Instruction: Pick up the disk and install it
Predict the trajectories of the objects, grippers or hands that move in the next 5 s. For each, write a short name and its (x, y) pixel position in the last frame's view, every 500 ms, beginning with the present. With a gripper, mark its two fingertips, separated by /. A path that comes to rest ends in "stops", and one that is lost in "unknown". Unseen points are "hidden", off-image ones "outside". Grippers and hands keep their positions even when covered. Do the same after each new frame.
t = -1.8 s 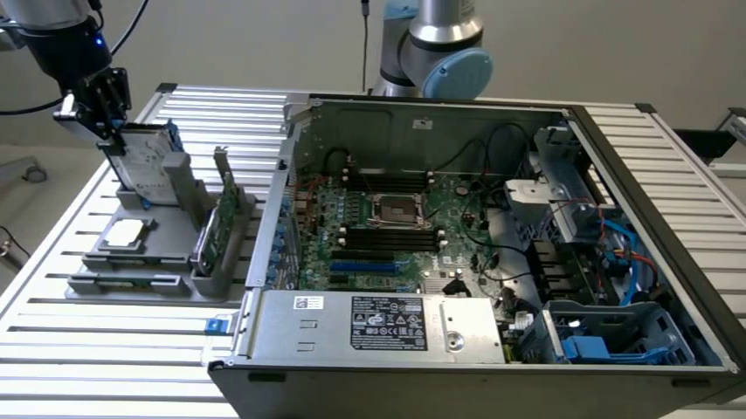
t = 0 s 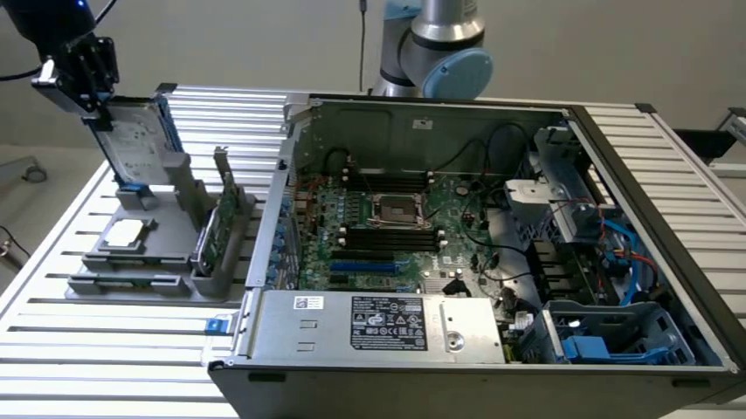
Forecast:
hard disk in blue caddy: (140, 145) (134, 131) (133, 117) (134, 102) (144, 90) (154, 77) (169, 70) (186, 67) (203, 65) (220, 65) (231, 62)
gripper: (116, 124)/(109, 134) (109, 111)/(101, 120) (103, 96)/(95, 105) (106, 81)/(98, 90) (112, 65)/(104, 74) (123, 51)/(115, 60) (139, 45)/(132, 54) (156, 41)/(149, 50) (174, 41)/(168, 49) (193, 41)/(187, 50) (204, 36)/(199, 45)

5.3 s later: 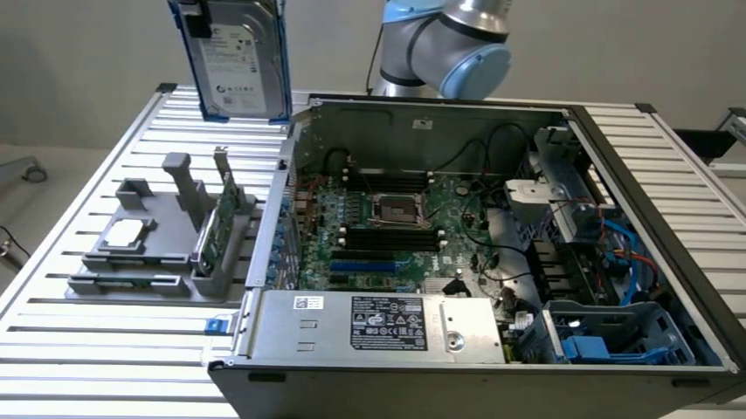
hard disk in blue caddy: (237, 61) (250, 65) (265, 67) (282, 69) (300, 70) (316, 72) (331, 75) (344, 78) (357, 82) (368, 85) (380, 88)
gripper: (210, 35)/(205, 44) (222, 38)/(217, 48) (238, 41)/(235, 51) (256, 43)/(253, 53) (276, 44)/(273, 54) (291, 46)/(289, 56) (303, 48)/(302, 58) (315, 52)/(314, 63) (327, 55)/(326, 66) (339, 59)/(339, 70) (351, 62)/(351, 74)

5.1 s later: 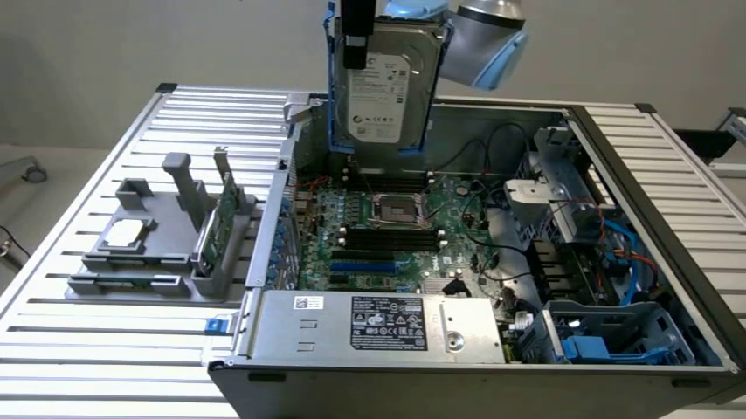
hard disk in blue caddy: (382, 88) (395, 92) (408, 96) (421, 100) (434, 105) (446, 110) (458, 115) (471, 121) (486, 127) (501, 132) (517, 138)
gripper: (354, 63)/(354, 75) (366, 67)/(367, 80) (378, 71)/(379, 84) (391, 75)/(392, 89) (403, 79)/(406, 93) (415, 84)/(418, 99) (426, 90)/(429, 105) (438, 96)/(442, 112) (452, 101)/(456, 117) (466, 106)/(471, 123) (481, 112)/(486, 129)

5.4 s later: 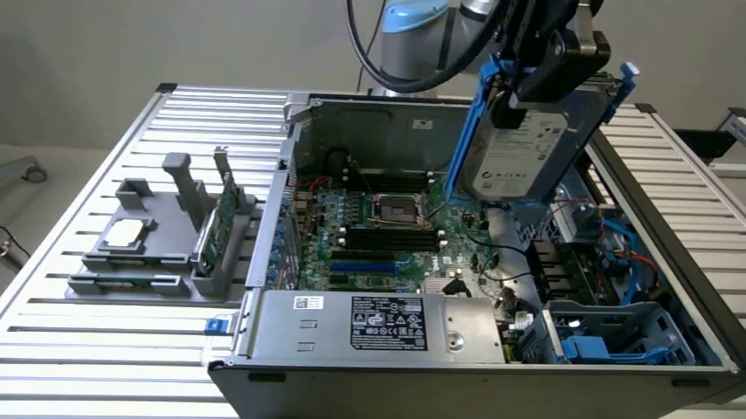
hard disk in blue caddy: (529, 142) (546, 151) (562, 162) (581, 173) (598, 186) (606, 197) (613, 205) (614, 205) (606, 201) (609, 197) (615, 194)
gripper: (494, 117)/(500, 135) (510, 126)/(516, 144) (525, 136)/(532, 156) (540, 148)/(548, 169) (554, 161)/(563, 183) (567, 175)/(577, 198) (576, 184)/(587, 208) (578, 185)/(589, 210) (571, 182)/(582, 207) (567, 173)/(577, 197) (568, 158)/(579, 181)

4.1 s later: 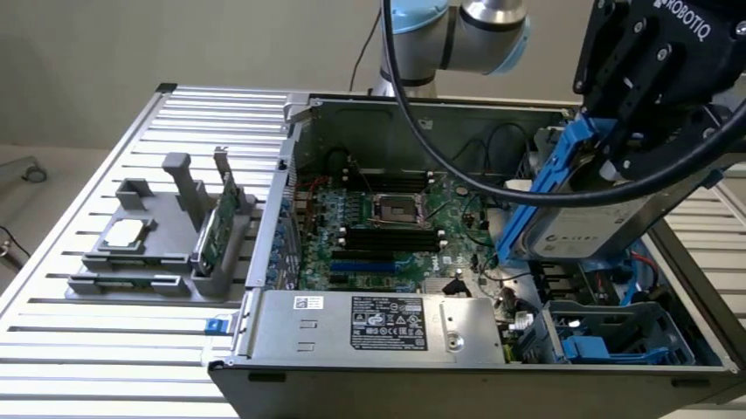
hard disk in blue caddy: (605, 200) (610, 197) (616, 193) (622, 190) (627, 186) (635, 198) (642, 209) (642, 219) (639, 227) (633, 226) (627, 226)
gripper: (570, 181)/(580, 205) (566, 171)/(577, 194) (571, 153)/(582, 176) (579, 149)/(591, 173) (586, 161)/(599, 187) (595, 173)/(608, 200) (603, 186)/(617, 215) (602, 195)/(616, 224) (599, 204)/(612, 232) (595, 209)/(608, 237) (589, 203)/(602, 231)

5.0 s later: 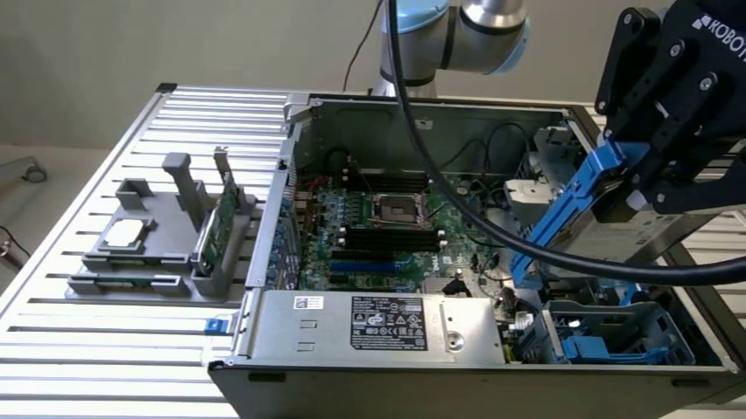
hard disk in blue caddy: (627, 226) (622, 217) (621, 215) (624, 220) (632, 229) (648, 237) (660, 244) (670, 251) (681, 258) (690, 264) (687, 269)
gripper: (589, 203)/(602, 231) (584, 196)/(597, 222) (583, 192)/(595, 218) (585, 195)/(597, 222) (591, 204)/(604, 231) (606, 211)/(619, 239) (620, 218)/(635, 247) (626, 225)/(640, 254) (642, 231)/(657, 259) (650, 238)/(665, 266) (646, 247)/(660, 275)

